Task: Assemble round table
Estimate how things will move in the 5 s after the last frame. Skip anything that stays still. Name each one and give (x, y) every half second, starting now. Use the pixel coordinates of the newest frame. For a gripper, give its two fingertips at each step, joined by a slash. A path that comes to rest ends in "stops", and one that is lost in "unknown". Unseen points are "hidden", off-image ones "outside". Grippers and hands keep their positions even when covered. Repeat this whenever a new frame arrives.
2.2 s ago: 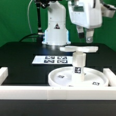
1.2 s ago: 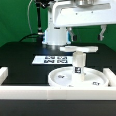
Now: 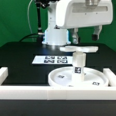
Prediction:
gripper: (78, 43)/(93, 40) (81, 44)/(87, 41) (80, 47)/(82, 43) (79, 50)/(81, 46) (79, 51)/(81, 46) (78, 52)/(79, 49) (77, 52)/(79, 49) (75, 51)/(84, 49) (74, 50)/(87, 50) (74, 50)/(88, 50) (74, 50)/(86, 51)

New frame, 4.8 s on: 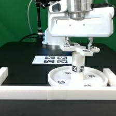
gripper: (74, 50)/(87, 51) (75, 50)/(86, 51) (77, 50)/(83, 51) (80, 50)/(79, 52) (81, 49)/(79, 51) (83, 42)/(82, 42) (82, 41)/(93, 40) (80, 42)/(98, 40) (78, 42)/(98, 40) (78, 42)/(95, 40) (76, 44)/(86, 41)

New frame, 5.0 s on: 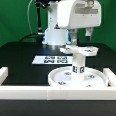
gripper: (76, 44)/(86, 41) (78, 45)/(83, 42) (78, 49)/(82, 46) (77, 50)/(81, 47) (77, 51)/(81, 49) (76, 52)/(80, 49) (74, 51)/(82, 50) (73, 51)/(86, 51) (73, 50)/(86, 51) (74, 50)/(86, 51) (76, 50)/(84, 52)

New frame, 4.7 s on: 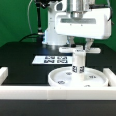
gripper: (75, 50)/(85, 52) (78, 49)/(83, 52) (80, 49)/(80, 52) (81, 44)/(82, 47) (79, 42)/(85, 45) (77, 43)/(93, 44) (74, 43)/(94, 44) (74, 45)/(94, 44) (78, 46)/(92, 44) (80, 47)/(89, 44) (78, 49)/(80, 45)

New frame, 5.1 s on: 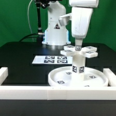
gripper: (78, 50)/(79, 45) (78, 51)/(79, 47) (78, 55)/(79, 50) (78, 54)/(79, 50) (75, 53)/(83, 51) (74, 52)/(87, 52) (74, 51)/(88, 52) (75, 51)/(86, 53) (76, 51)/(84, 54) (80, 51)/(80, 54) (82, 51)/(77, 54)

